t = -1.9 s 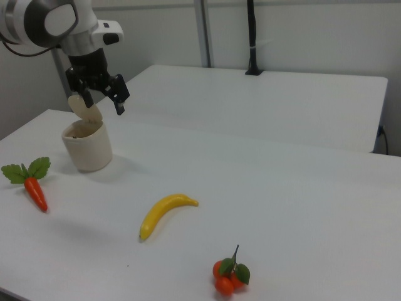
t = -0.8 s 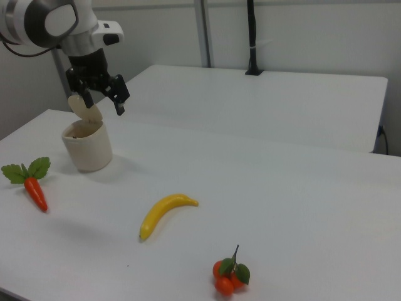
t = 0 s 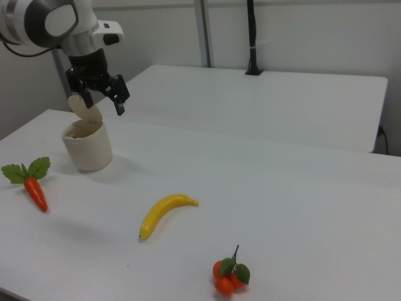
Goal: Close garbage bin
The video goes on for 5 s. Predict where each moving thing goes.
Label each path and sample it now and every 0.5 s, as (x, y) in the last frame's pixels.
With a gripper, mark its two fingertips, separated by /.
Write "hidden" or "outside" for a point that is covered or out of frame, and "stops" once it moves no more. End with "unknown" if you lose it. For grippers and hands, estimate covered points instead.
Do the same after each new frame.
gripper: (120, 113)/(92, 106) (120, 113)/(92, 106) (120, 113)/(92, 106) (120, 113)/(92, 106) (120, 113)/(92, 106) (120, 113)/(92, 106) (120, 113)/(92, 106) (115, 115)/(98, 111) (106, 115)/(106, 115) (96, 109)/(96, 109) (93, 92)/(93, 92)

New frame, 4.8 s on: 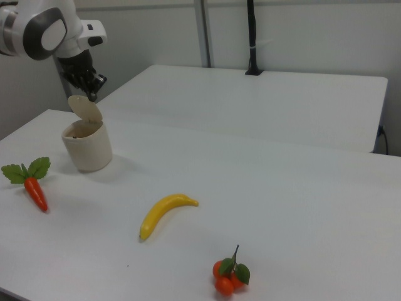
cream lidded garbage bin: (87, 137) (87, 137) (87, 137) (87, 137) (87, 138) (87, 140) (87, 142) (88, 144) stops
gripper: (94, 99)/(94, 99) (90, 86)/(90, 86) (93, 84)/(93, 84) (92, 93)/(91, 93) (89, 94)/(89, 94) (80, 101)/(80, 101) (79, 119)/(79, 118) (77, 131)/(77, 131) (76, 133)/(76, 133) (74, 133)/(74, 133) (71, 115)/(65, 113)

